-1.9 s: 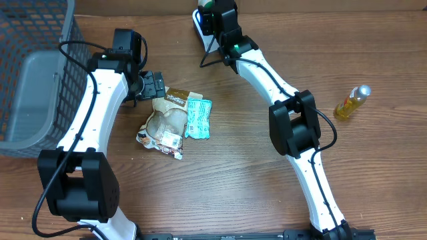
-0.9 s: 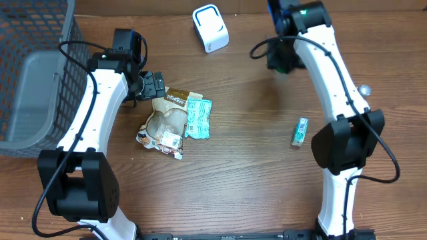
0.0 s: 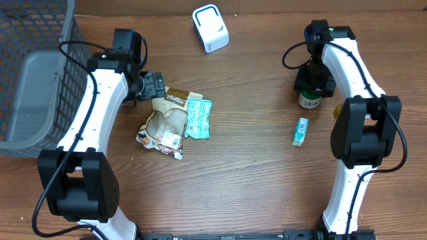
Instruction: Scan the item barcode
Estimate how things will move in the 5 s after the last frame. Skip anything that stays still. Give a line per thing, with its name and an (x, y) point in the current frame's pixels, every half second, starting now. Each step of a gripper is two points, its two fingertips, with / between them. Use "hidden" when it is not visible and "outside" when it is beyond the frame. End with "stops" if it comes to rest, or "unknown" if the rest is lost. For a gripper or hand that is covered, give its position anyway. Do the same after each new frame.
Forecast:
small teal tissue pack: (300, 131) (300, 131) (300, 131) (300, 131) (300, 131) (300, 131) (300, 132) (300, 132) (300, 133) (297, 133) (262, 127)
robot's right gripper: (303, 94)/(322, 97) (298, 92)/(326, 97) (298, 95)/(330, 101) (290, 112)/(321, 119) (287, 127)/(309, 130) (290, 125)/(308, 128) (301, 108)/(322, 114) (295, 127)/(313, 132) (292, 130)/(309, 136) (298, 133)/(300, 134) (266, 125)/(268, 126)

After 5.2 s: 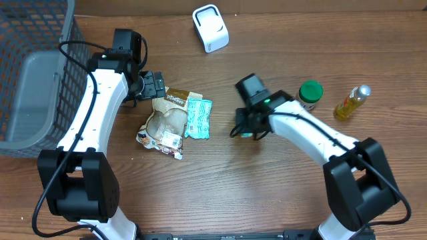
small teal tissue pack: (248, 125) (252, 125) (260, 126) (254, 127) (243, 127) stops
robot's right gripper: (246, 125)/(248, 125) (253, 125)/(257, 125) (259, 121)/(270, 120) (245, 122)/(257, 122) (235, 118)/(246, 118) (252, 118)/(262, 119) (249, 125)/(258, 125) (247, 128)/(256, 129) (246, 129)/(254, 130) (248, 130)/(253, 131) (249, 129)/(249, 129)

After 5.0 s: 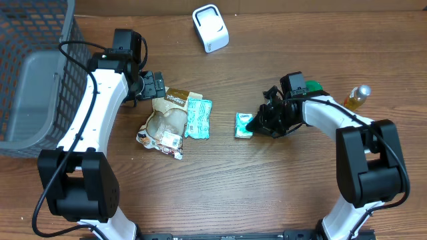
small teal tissue pack: (244, 125) (247, 105) (256, 95) (251, 101) (239, 110) (243, 41) hidden hidden hidden hidden hidden
robot's right gripper: (249, 129)/(249, 129) (254, 105)/(254, 105) (259, 102)/(259, 102) (265, 101)/(265, 101) (249, 110)/(249, 110) (255, 44)/(255, 44) (235, 10)/(235, 10) (224, 7)/(224, 7) (219, 17)/(219, 17) (218, 17)/(218, 17) (220, 23)/(220, 23)

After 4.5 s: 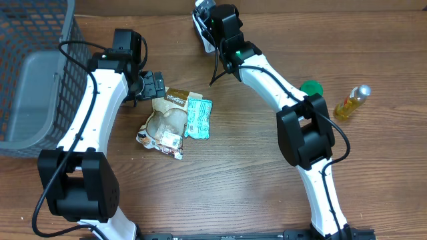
long light-teal packet: (198, 119) (198, 119) (198, 119) (198, 119) (198, 119) (198, 119) (198, 119) (198, 119) (198, 118) (198, 118) (212, 118)
robot's left gripper: (127, 98)/(159, 92) (127, 98)/(159, 92) (127, 98)/(159, 92) (127, 98)/(159, 92) (127, 98)/(159, 92) (127, 98)/(159, 92) (127, 98)/(159, 92) (127, 98)/(159, 92) (127, 98)/(159, 92) (139, 85)/(161, 80) (166, 92)/(170, 91)
robot's right gripper: (218, 17)/(218, 17) (220, 23)/(220, 23) (221, 17)/(221, 17) (223, 20)/(223, 20) (244, 35)/(244, 35) (274, 84)/(274, 84) (274, 89)/(282, 90) (244, 89)/(256, 91) (200, 94)/(212, 94) (197, 102)/(197, 102) (211, 114)/(211, 114)

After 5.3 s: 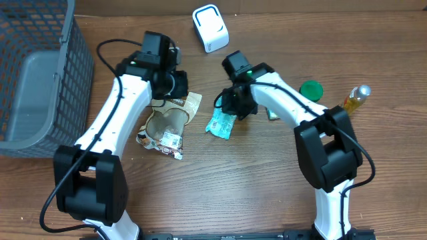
robot's left gripper: (182, 90)/(183, 89) (210, 98)/(210, 98) (217, 120)/(217, 120) (214, 126)/(214, 126) (203, 128)/(203, 128) (213, 101)/(213, 101) (221, 101)/(221, 101) (220, 104)/(220, 104) (217, 89)/(217, 89) (205, 105)/(205, 105) (208, 105)/(208, 105)
robot's right gripper: (232, 113)/(232, 113) (238, 100)/(242, 101) (235, 102)/(237, 102) (229, 116)/(231, 116) (237, 127)/(239, 128) (233, 102)/(234, 102) (238, 99)/(238, 99) (238, 110)/(238, 110) (245, 126)/(245, 126) (245, 108)/(260, 113) (248, 102)/(261, 106)

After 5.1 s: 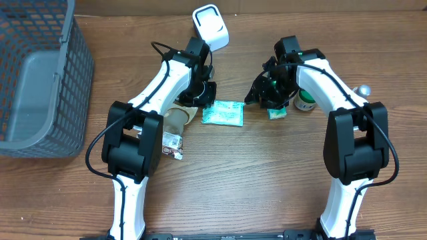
long light-teal packet: (223, 113) (223, 113) (222, 113) (221, 112) (220, 112) (219, 112) (218, 112) (221, 110) (230, 106) (232, 107) (239, 69)
robot's left gripper: (208, 106)/(208, 106) (207, 111)/(208, 111) (208, 111)/(208, 111) (206, 111)/(207, 111) (206, 111)/(206, 111) (204, 111)/(204, 111) (204, 111)/(204, 111) (204, 102)/(204, 102) (163, 76)/(171, 75) (131, 79)/(161, 71) (131, 80)/(160, 72)
robot's right gripper: (249, 103)/(261, 107) (243, 109)/(253, 112) (227, 110)/(235, 113) (225, 110)/(232, 113) (229, 107)/(233, 110) (224, 109)/(229, 112) (226, 111)/(226, 111) (234, 115)/(234, 115) (243, 104)/(243, 104) (243, 106)/(243, 106) (254, 62)/(254, 62)

